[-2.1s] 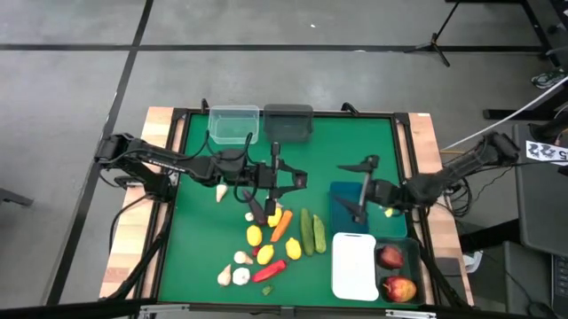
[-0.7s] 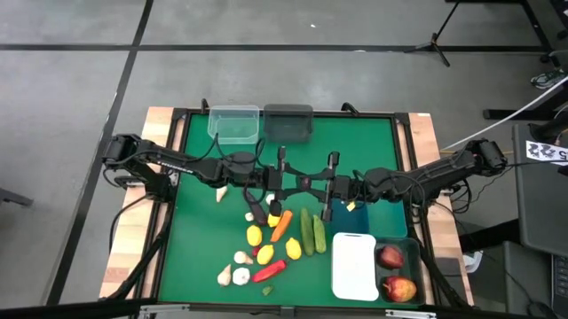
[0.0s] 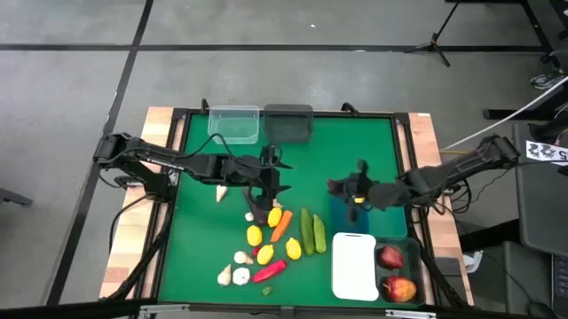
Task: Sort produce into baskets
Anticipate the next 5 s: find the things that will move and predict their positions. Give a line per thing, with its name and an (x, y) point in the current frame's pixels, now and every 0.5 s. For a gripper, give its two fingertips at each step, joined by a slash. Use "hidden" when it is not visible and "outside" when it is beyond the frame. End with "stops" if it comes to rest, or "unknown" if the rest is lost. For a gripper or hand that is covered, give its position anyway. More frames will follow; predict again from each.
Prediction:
dark purple eggplant: (335, 187) (369, 193) (374, 208) (375, 213) stops
dark purple eggplant: (256, 208) (256, 208) (256, 208) (256, 208) (256, 208) (256, 208) (262, 201) (271, 188) (281, 175) (278, 172) (278, 172)
robot's left gripper: (292, 169)/(291, 187) (291, 170)/(290, 187) (291, 170)/(290, 187) (285, 182)/(281, 199) (263, 195)/(256, 209) (258, 196)/(251, 209) (253, 200)/(247, 210) (255, 196)/(253, 202) (275, 170)/(274, 179) (276, 162)/(276, 172) (275, 167)/(274, 177)
robot's right gripper: (330, 191)/(332, 184) (364, 198)/(369, 195) (378, 203)/(385, 200) (369, 206)/(378, 199) (366, 205)/(375, 198) (366, 205)/(375, 197) (366, 205)/(375, 197) (361, 197)/(370, 189) (347, 184)/(357, 172) (319, 190)/(325, 175) (293, 187)/(296, 169)

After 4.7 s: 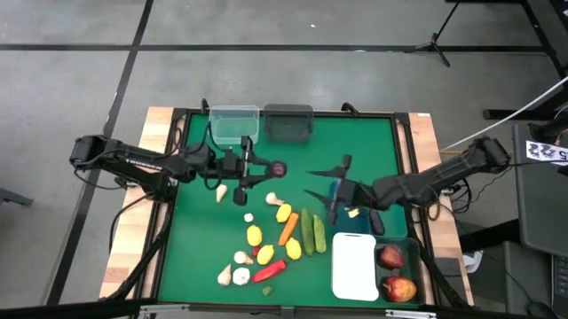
dark purple eggplant: (277, 170) (279, 174) (283, 176) (285, 176) (288, 176) (301, 173) (362, 178) hidden hidden hidden hidden
robot's left gripper: (275, 166)/(274, 176) (278, 169)/(277, 179) (283, 171)/(283, 181) (284, 171)/(284, 181) (286, 175)/(285, 186) (284, 170)/(283, 188) (282, 168)/(283, 186) (282, 168)/(283, 186) (279, 172)/(279, 189) (243, 170)/(251, 183) (218, 177)/(231, 187)
robot's right gripper: (303, 189)/(308, 172) (290, 187)/(293, 167) (286, 188)/(290, 162) (272, 187)/(277, 163) (274, 177)/(277, 167) (287, 174)/(290, 164) (357, 185)/(365, 180) (379, 203)/(390, 199) (377, 207)/(392, 200) (370, 205)/(384, 196) (367, 203)/(381, 194)

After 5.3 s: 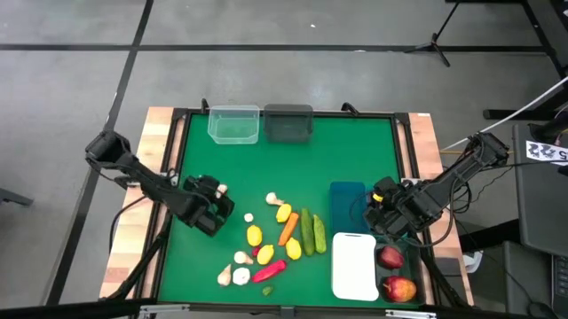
cream garlic bulb: (221, 191) (222, 192) (223, 192) (225, 163) (225, 120) hidden (235, 127) stops
cream garlic bulb: (273, 199) (273, 199) (273, 199) (273, 199) (273, 199) (273, 199) (273, 199) (273, 199) (273, 195) (274, 185) (274, 174)
robot's left gripper: (215, 183)/(228, 192) (215, 191)/(227, 199) (220, 195)/(224, 198) (226, 165)/(229, 167) (226, 118)/(229, 120) (232, 116)/(239, 121) (258, 152)/(259, 161) (271, 184)/(268, 197) (277, 193)/(274, 205) (275, 196)/(272, 207) (276, 187)/(276, 195)

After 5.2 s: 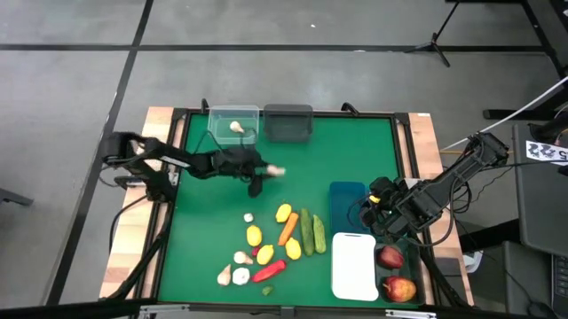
cream garlic bulb: (274, 170) (239, 126) (242, 136) stops
small white garlic: (248, 217) (248, 217) (248, 217) (248, 217) (248, 217) (248, 217) (248, 217) (250, 212) (245, 174) (233, 130) (230, 133)
robot's left gripper: (274, 166)/(276, 174) (236, 124)/(243, 130) (232, 121)/(242, 130) (255, 189)/(254, 202) (249, 204)/(249, 219) (252, 208)/(252, 222) (253, 211)/(254, 225) (254, 211)/(255, 219) (258, 168)/(261, 173) (229, 124)/(235, 128) (243, 145)/(247, 155)

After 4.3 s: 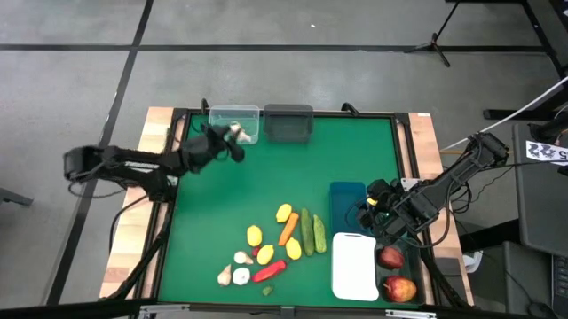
small white garlic: (234, 129) (231, 132) (227, 135) (224, 136) stops
yellow lemon: (254, 236) (254, 236) (254, 236) (254, 236) (254, 235) (255, 230) (260, 211) (254, 214) stops
robot's left gripper: (237, 124)/(242, 128) (226, 119)/(235, 127) (251, 189)/(250, 200) (254, 210)/(251, 226) (260, 224)/(258, 240) (259, 230)/(258, 245) (266, 205)/(266, 219) (262, 209)/(257, 222) (261, 203)/(258, 218) (255, 216)/(249, 233) (259, 204)/(253, 223)

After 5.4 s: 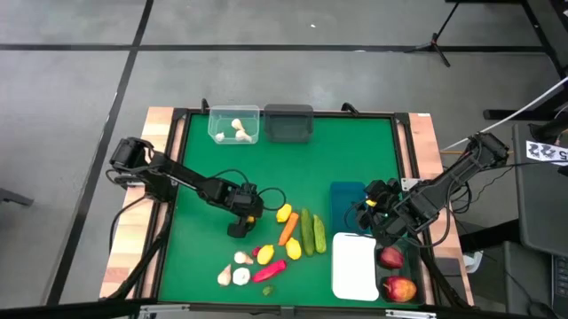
yellow lemon: (252, 214) (252, 212) (280, 152) (275, 114) hidden hidden (272, 130) (272, 130) (272, 130) (272, 130) hidden
yellow lemon: (283, 213) (283, 213) (283, 213) (283, 213) (283, 213) (283, 213) (283, 213) (283, 212) (284, 211) (284, 205) (284, 174)
robot's left gripper: (256, 207)/(251, 225) (257, 206)/(253, 221) (283, 138)/(287, 155) (276, 108)/(284, 121) (278, 107)/(284, 123) (283, 169)/(281, 184) (290, 218)/(275, 231) (293, 209)/(279, 220) (293, 205)/(280, 217) (291, 206)/(281, 216) (294, 152)/(292, 165)

